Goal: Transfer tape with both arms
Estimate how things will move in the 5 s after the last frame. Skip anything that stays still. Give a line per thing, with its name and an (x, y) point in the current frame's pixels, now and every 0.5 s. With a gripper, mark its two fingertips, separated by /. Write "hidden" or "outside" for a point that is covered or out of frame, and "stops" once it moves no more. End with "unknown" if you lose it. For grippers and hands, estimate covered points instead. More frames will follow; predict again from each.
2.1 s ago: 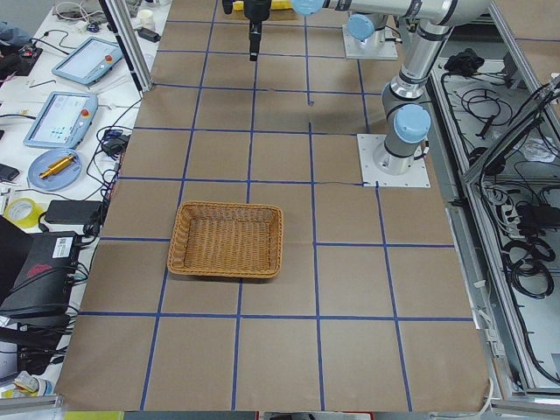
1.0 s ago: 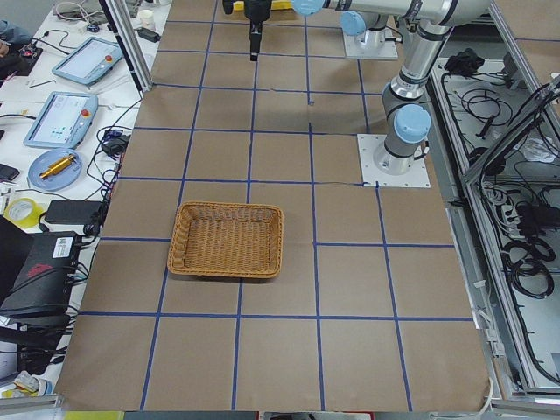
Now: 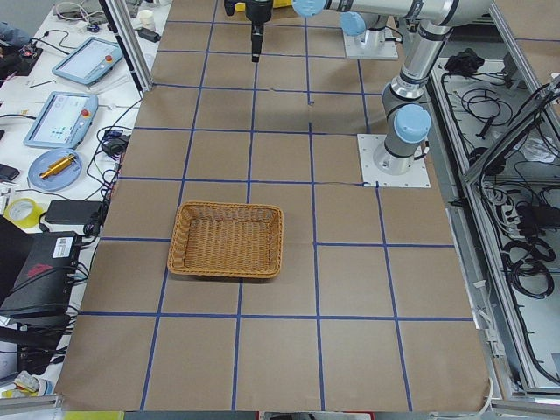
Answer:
robot's left gripper: (255, 63)/(256, 45) (256, 62)/(256, 45) (256, 63)/(256, 45) (255, 63)/(256, 45) (255, 63)/(256, 45) (255, 63)/(255, 45) (250, 64)/(250, 46) (244, 67)/(244, 48) (242, 70)/(241, 53) (243, 88)/(243, 72) (248, 96)/(248, 82)
robot's right gripper: outside outside outside (250, 24)/(251, 21) (238, 68)/(240, 66) (241, 86)/(244, 84) (240, 87)/(245, 83) (232, 60)/(241, 50) (244, 2)/outside outside outside

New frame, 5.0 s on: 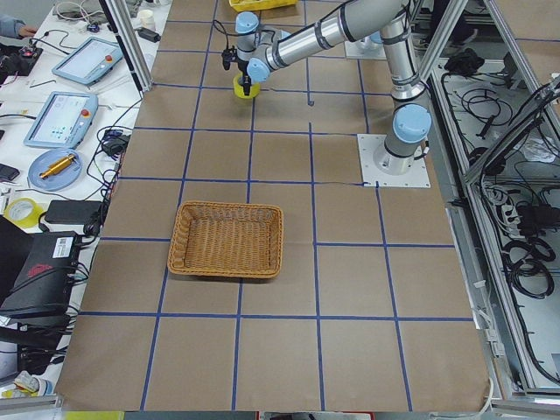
yellow tape roll: (247, 85) (244, 84) (241, 85) (233, 124) (224, 162) (216, 200) (215, 212) (214, 224) (213, 233) stops
robot's left gripper: (247, 96)/(248, 82) (249, 95)/(249, 89) (241, 93)/(241, 89) (226, 115)/(227, 111) (219, 164)/(220, 160) (205, 216)/(208, 211) (206, 234)/(209, 229) (209, 225)/(218, 209) (207, 148)/(218, 133) (235, 82)/(240, 67) (257, 67)/(258, 53)

